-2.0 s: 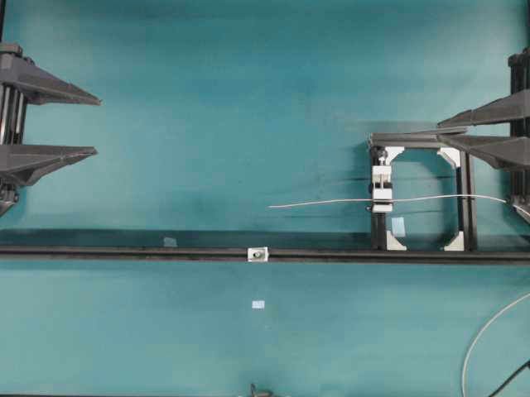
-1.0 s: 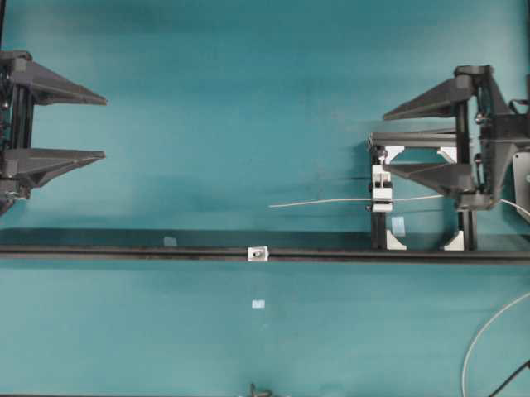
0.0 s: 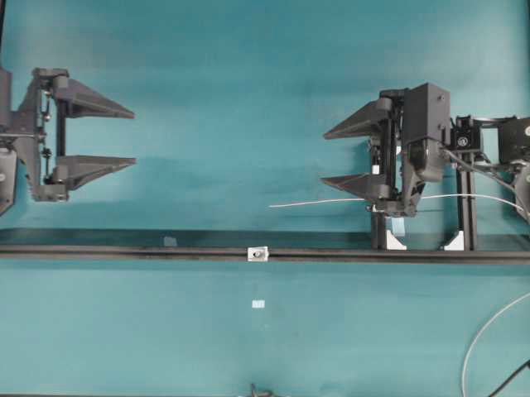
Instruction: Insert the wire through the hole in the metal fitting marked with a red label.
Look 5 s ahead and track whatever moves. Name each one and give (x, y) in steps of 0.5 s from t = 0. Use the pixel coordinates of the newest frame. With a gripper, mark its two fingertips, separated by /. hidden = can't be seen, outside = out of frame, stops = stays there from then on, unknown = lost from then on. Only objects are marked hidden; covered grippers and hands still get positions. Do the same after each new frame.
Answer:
thin white wire: (401, 200) (401, 200) (401, 200) (401, 200) (401, 200) (401, 200) (401, 200) (401, 200) (401, 198) (405, 191) (412, 187)
robot's left gripper: (134, 111)/(135, 171) (149, 120)/(151, 177) (163, 124)/(165, 180) (171, 126)/(173, 182) (171, 127)/(173, 182) (171, 127)/(173, 182) (171, 127)/(173, 182) (171, 127)/(173, 181) (171, 127)/(173, 182) (173, 124)/(175, 180) (168, 119)/(169, 178)
robot's right gripper: (329, 184)/(335, 133) (328, 200)/(332, 151) (320, 206)/(325, 159) (319, 212)/(323, 165) (319, 213)/(325, 170) (318, 209)/(322, 175) (317, 206)/(321, 177) (318, 192)/(319, 191) (317, 192)/(318, 191) (332, 185)/(332, 183) (352, 177)/(352, 176)

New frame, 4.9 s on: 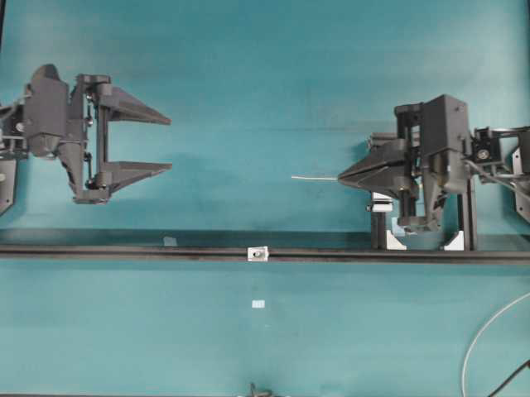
thin white wire: (412, 184) (413, 200) (413, 211) (414, 217) (411, 224) (409, 226) (408, 228) (407, 232) (405, 234) stops
robot's left gripper: (169, 118)/(171, 176) (171, 153)/(167, 211) (184, 184)/(175, 239) (202, 201)/(193, 254) (205, 206)/(196, 258) stops
robot's right gripper: (348, 177)/(348, 176) (356, 213)/(356, 211) (346, 227)/(347, 225) (343, 235)/(343, 234) (336, 246)/(336, 245) (334, 247)/(334, 246) (332, 251)/(332, 249) (329, 257)/(329, 255) (327, 258)/(327, 257) (325, 258)/(325, 256) (319, 256)/(320, 255)

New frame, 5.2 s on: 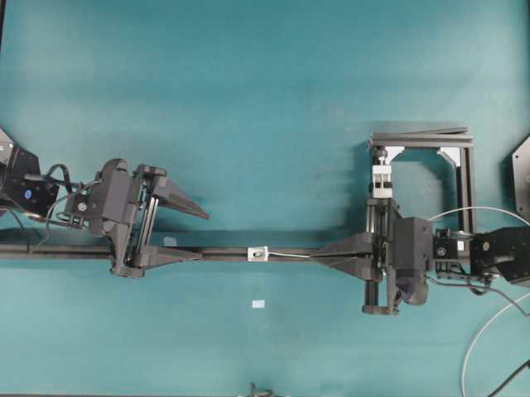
thin white wire: (402, 235) (399, 236) (396, 237) (389, 239) (383, 241) (380, 243) (378, 244) (378, 244) (378, 244) (378, 243) (373, 246)
robot's left gripper: (207, 210)/(197, 262) (207, 210)/(198, 262) (209, 211)/(199, 263) (213, 213)/(203, 265) (216, 212)/(207, 265) (223, 211)/(215, 263) (233, 213)/(226, 264) (233, 229)/(230, 249) (232, 244)/(232, 244) (231, 245)/(231, 245) (228, 246)/(228, 246)
robot's right gripper: (319, 256)/(319, 254) (317, 257)/(317, 255) (309, 255)/(309, 253) (298, 254)/(298, 252) (285, 252)/(285, 251) (278, 254)/(278, 252) (276, 254)/(276, 253) (276, 254)/(276, 252) (275, 254)/(276, 252) (277, 253)/(277, 251) (279, 276)/(285, 224)

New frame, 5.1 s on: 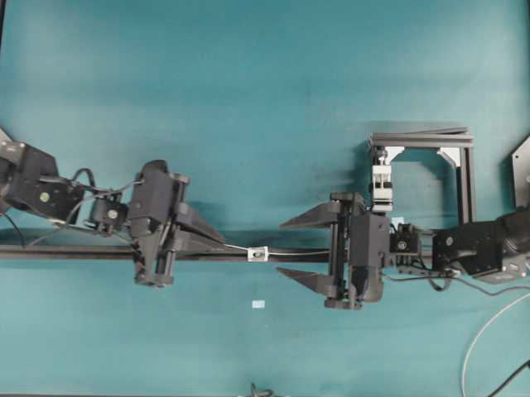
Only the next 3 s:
thin white wire: (372, 246) (360, 258) (348, 271) (345, 273) (348, 268) stops
robot's left gripper: (224, 245)/(224, 245) (187, 235)/(187, 235) (155, 227)/(155, 227) (156, 229)/(156, 229) (160, 215)/(156, 248) (165, 200)/(158, 251) (171, 180)/(166, 232)
robot's right gripper: (281, 275)/(288, 223) (286, 273)/(293, 222) (287, 273)/(294, 222) (288, 272)/(294, 221) (288, 273)/(294, 221) (295, 270)/(301, 217) (311, 247)/(317, 194)

